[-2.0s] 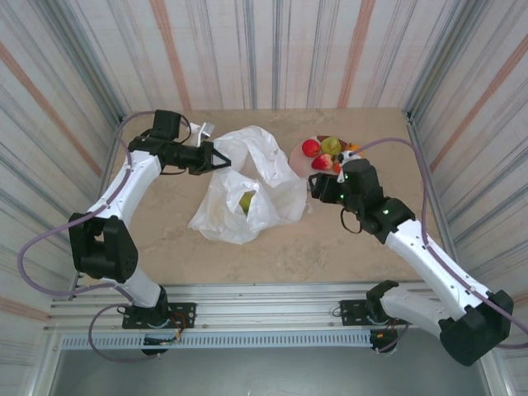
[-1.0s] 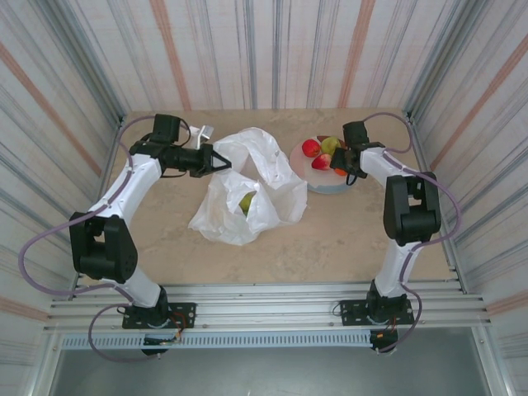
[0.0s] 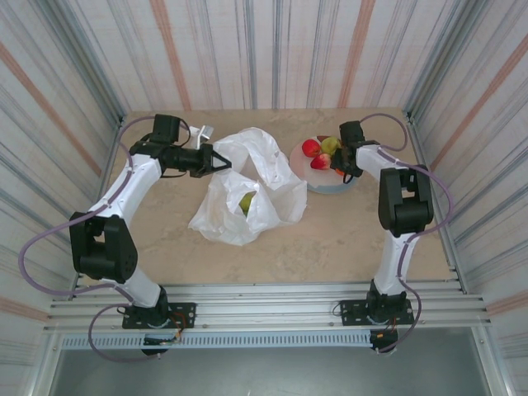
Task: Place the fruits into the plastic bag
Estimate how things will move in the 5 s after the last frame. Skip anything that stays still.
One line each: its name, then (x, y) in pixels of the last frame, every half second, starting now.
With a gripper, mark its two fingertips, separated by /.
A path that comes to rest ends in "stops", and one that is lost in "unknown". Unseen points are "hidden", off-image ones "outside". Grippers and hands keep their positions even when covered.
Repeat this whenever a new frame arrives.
red-orange tangerine: (340, 167) hidden (290, 192) (254, 197) hidden hidden hidden hidden hidden hidden hidden
robot's right gripper: (338, 162)/(352, 167) (335, 162)/(349, 166) (284, 195)/(297, 192) (246, 196)/(259, 192) (233, 189)/(249, 188) (231, 188)/(252, 187) (237, 185)/(259, 183) (260, 183)/(281, 180) (308, 163)/(332, 165) (347, 157)/(373, 161) (345, 147)/(369, 149)

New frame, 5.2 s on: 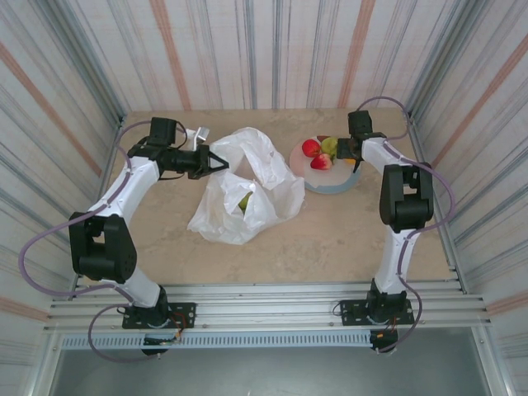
yellow-orange pear: (352, 153) hidden hidden hidden (313, 172) (280, 182) (256, 181) (245, 179) (242, 177) (244, 178) (247, 178)
robot's right gripper: (346, 149)/(368, 150) (347, 154)/(366, 155) (347, 155)/(364, 156) (346, 152)/(363, 154) (301, 178)/(316, 175) (271, 206)/(283, 199) (246, 199)/(259, 193) (234, 186)/(250, 183) (231, 183)/(252, 180) (229, 181)/(252, 176) (233, 184)/(254, 179)

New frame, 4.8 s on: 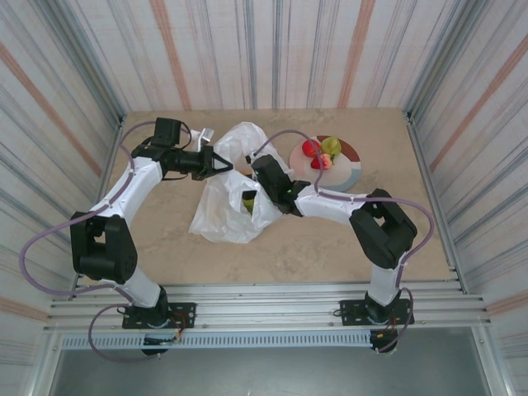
yellow-orange pear: (247, 178) (247, 177) (243, 175) (238, 173) stops
red strawberry: (322, 162) (322, 162) (322, 162) (322, 162) (322, 162) (322, 162) (322, 162) (322, 162) (322, 162) (322, 163) (309, 173)
robot's left gripper: (232, 166)/(232, 166) (228, 165)/(228, 165) (222, 162)/(222, 162) stops
robot's right gripper: (230, 181)/(253, 177) (240, 195)/(262, 187) (244, 204)/(264, 192) (269, 179)/(296, 175) (286, 169)/(311, 165) (325, 160)/(349, 167) (319, 157)/(338, 167) (319, 154)/(333, 165) (320, 155)/(330, 163) (327, 156)/(338, 163) (305, 171)/(317, 170)

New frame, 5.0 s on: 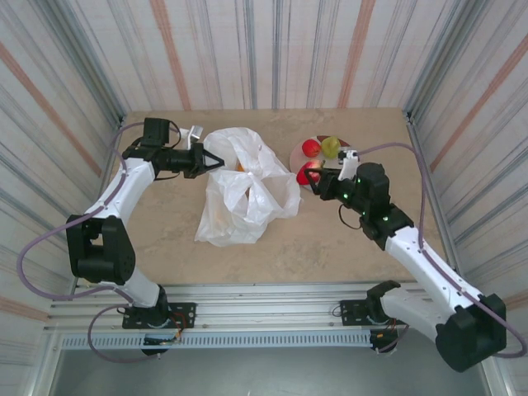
red strawberry: (309, 173) (280, 192) hidden hidden hidden hidden hidden hidden hidden hidden hidden
robot's right gripper: (307, 169)/(319, 169) (275, 194)/(287, 189) (251, 193)/(263, 187) (239, 191)/(251, 186) (229, 194)/(246, 188) (229, 195)/(246, 188) (235, 197)/(248, 191) (250, 186)/(270, 179) (270, 175)/(291, 168) (296, 164)/(319, 158) (322, 156)/(350, 158)

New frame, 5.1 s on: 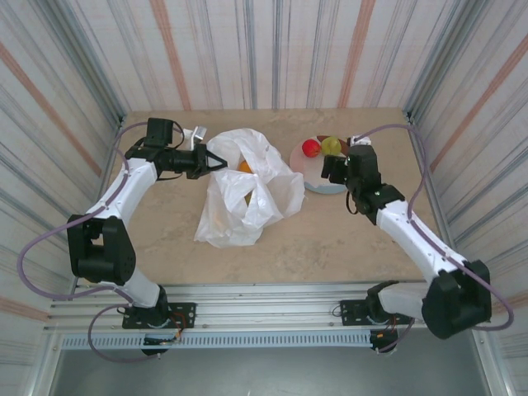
white plastic bag: (247, 188) (247, 188) (248, 189) (250, 192) (255, 197) (256, 199) (256, 198) (249, 195) (246, 194) stops
green apple: (331, 147) (331, 147) (331, 147) (331, 147) (333, 148) (338, 152) (341, 154) (306, 186) (291, 197) (280, 194) (268, 193)
robot's left gripper: (226, 164)/(226, 164) (226, 164)/(226, 164) (228, 164)/(228, 164) (230, 166)/(230, 166) (251, 181)/(251, 181) (252, 184)/(252, 184) (241, 180)/(241, 180) (225, 168)/(225, 168) stops
robot's right gripper: (327, 157)/(355, 160) (330, 147)/(357, 154) (332, 142)/(358, 149) (328, 140)/(351, 146) (326, 140)/(344, 145) (327, 141)/(343, 146) (337, 147)/(353, 151) (289, 189)/(302, 184) (287, 197)/(299, 192) (279, 190)/(291, 184) (251, 203)/(261, 196)

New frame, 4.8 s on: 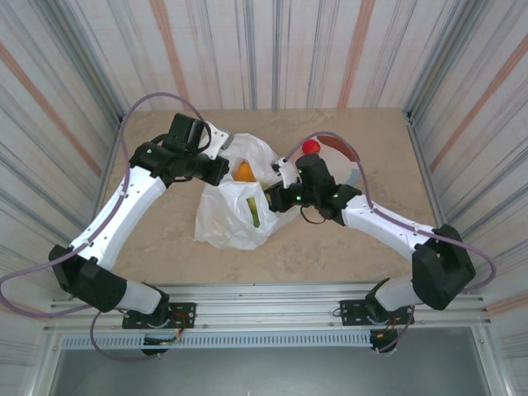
green apple: (268, 193) hidden hidden hidden (252, 203) hidden hidden hidden (252, 198) stops
robot's left gripper: (228, 169)/(228, 169) (229, 170)/(229, 170) (229, 170)/(229, 170) (228, 171)/(229, 171) (226, 170)/(227, 170) (220, 168)/(220, 168) (212, 150)/(212, 150) (218, 159)/(219, 159) (226, 161)/(226, 161) stops
robot's right gripper: (257, 195)/(268, 189) (244, 215)/(254, 209) (228, 220)/(240, 213) (227, 217)/(241, 209) (237, 209)/(251, 200) (278, 192)/(293, 183) (319, 154)/(342, 157) (308, 145)/(331, 144) (304, 144)/(324, 142) (303, 144)/(320, 141) (305, 147)/(319, 145)

